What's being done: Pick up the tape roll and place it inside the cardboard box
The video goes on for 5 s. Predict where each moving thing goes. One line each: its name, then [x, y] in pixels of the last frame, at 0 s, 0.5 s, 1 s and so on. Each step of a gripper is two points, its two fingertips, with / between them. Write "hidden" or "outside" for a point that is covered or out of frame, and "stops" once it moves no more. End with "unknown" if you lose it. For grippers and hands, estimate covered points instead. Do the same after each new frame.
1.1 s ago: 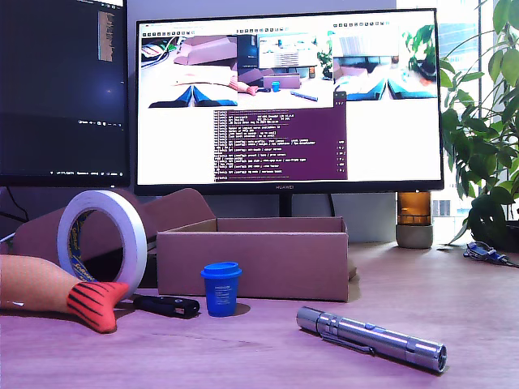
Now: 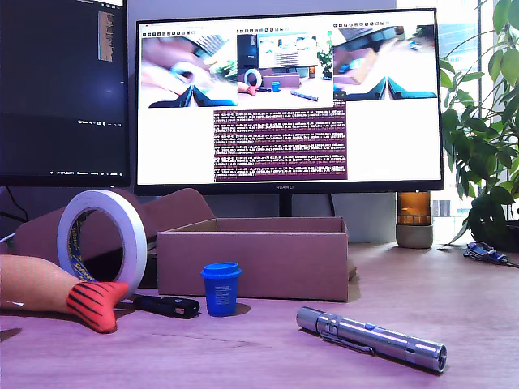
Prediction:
white tape roll: [102, 246] [102, 246] [102, 246] [102, 246] [102, 246] [102, 246] [101, 246] [101, 246] [101, 238] [123, 220] [173, 127]
left gripper: outside outside outside [19, 190]/[45, 135] [51, 207]/[76, 152] [66, 231]/[96, 169] [90, 231]/[115, 183] [114, 231]/[135, 198] [122, 217]/[142, 194] [144, 197]/[156, 171] [188, 97]/[199, 72]
right gripper: outside outside outside [489, 136]/[488, 131] [447, 153]/[444, 143] [450, 160]/[448, 151] [452, 162]/[449, 152] stops

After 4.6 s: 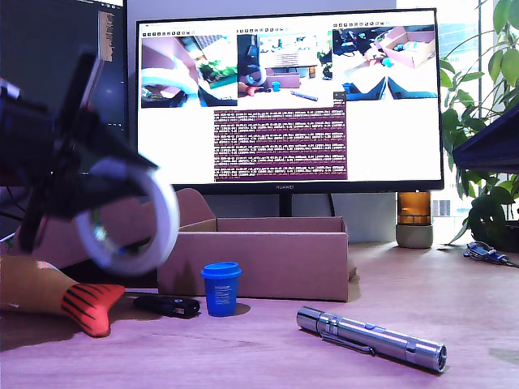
white tape roll: [127, 216] [185, 104] [242, 103] [276, 151] [273, 198] hidden hidden hidden hidden hidden hidden
left gripper: [148, 193]/[159, 167] [198, 73]/[209, 49] [259, 85]/[277, 75] [290, 143]/[311, 139] [287, 199]/[308, 202] [285, 212]/[302, 214] [284, 214]/[296, 215] [277, 196]/[283, 195] [241, 96]/[245, 96] [212, 83]/[218, 80] [107, 89]/[113, 85]

